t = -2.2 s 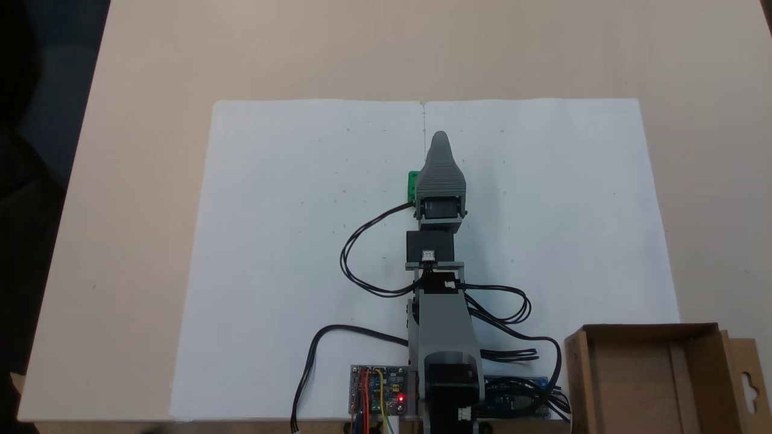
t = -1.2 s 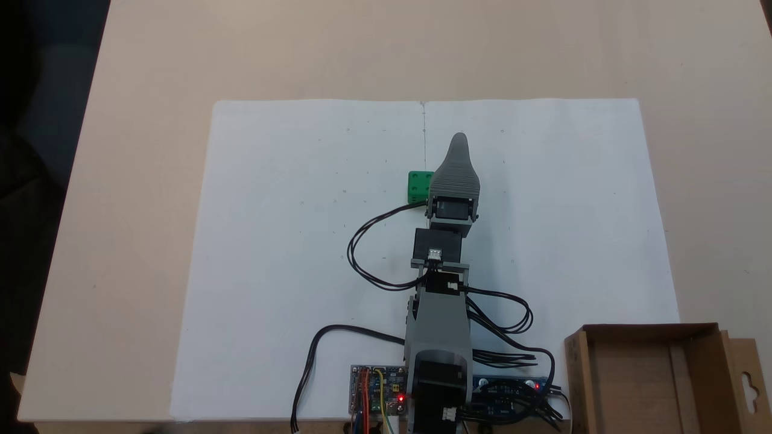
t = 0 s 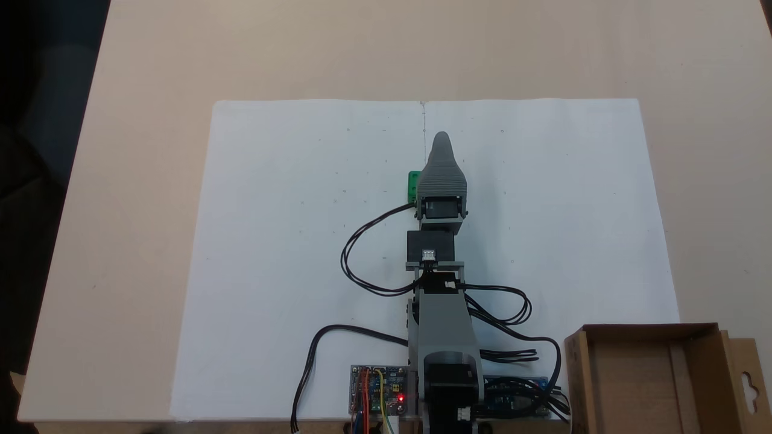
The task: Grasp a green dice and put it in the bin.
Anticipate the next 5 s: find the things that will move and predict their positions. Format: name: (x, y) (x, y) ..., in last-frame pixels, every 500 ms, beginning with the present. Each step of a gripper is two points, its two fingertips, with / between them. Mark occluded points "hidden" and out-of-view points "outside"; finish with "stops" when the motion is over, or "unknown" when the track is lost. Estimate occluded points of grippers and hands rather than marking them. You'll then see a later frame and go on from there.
gripper: (442, 136)/(435, 149) (449, 98)/(442, 125) (452, 92)/(445, 132) (437, 138)/(429, 180) (430, 142)/(421, 181) (420, 144)/(413, 180) (418, 143)/(412, 179) (416, 146)/(413, 182) (421, 150)/(417, 184) (421, 155)/(416, 188) (419, 169)/(416, 189)

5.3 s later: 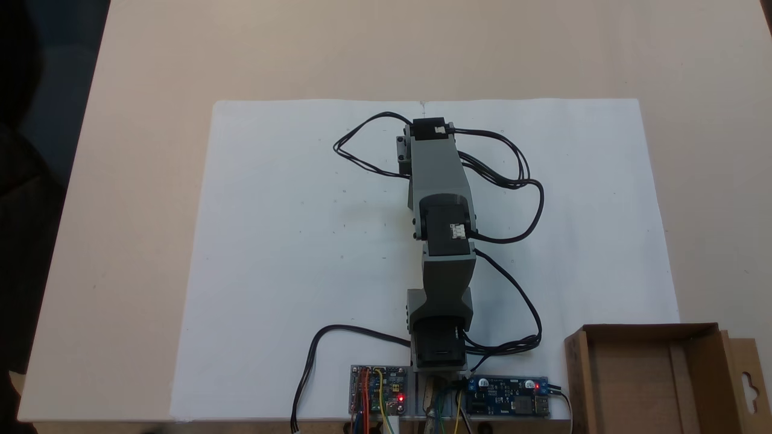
gripper: (421, 169)/(419, 188) (461, 135)/(454, 155) (620, 122)/(599, 139) (716, 206)/(687, 214) (769, 354)/(734, 350) (719, 383)/(687, 378) (743, 384)/(684, 375) outside/(754, 302) (705, 75)/(656, 112) (538, 14)/(513, 62) (451, 132)/(441, 171)

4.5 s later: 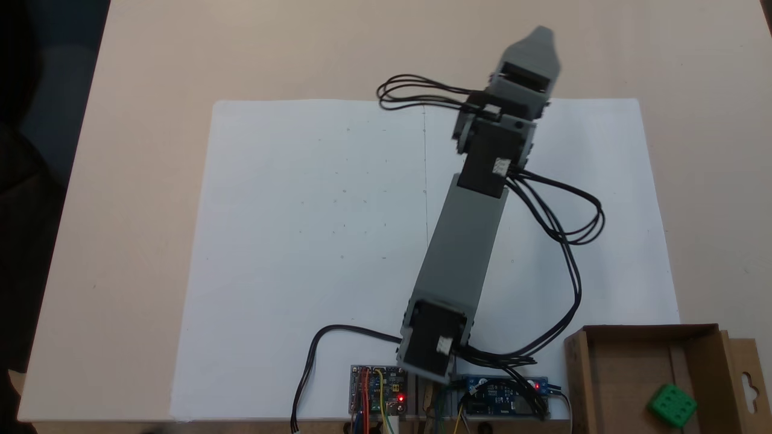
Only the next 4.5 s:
gripper: (538, 14)/(513, 62) (451, 132)/(441, 171) (447, 170)/(437, 203) (450, 150)/(439, 177) (450, 137)/(443, 157) (444, 135)/(443, 151) (445, 135)/(444, 152) (450, 135)/(448, 152) (455, 136)/(453, 152) (447, 135)/(445, 152)

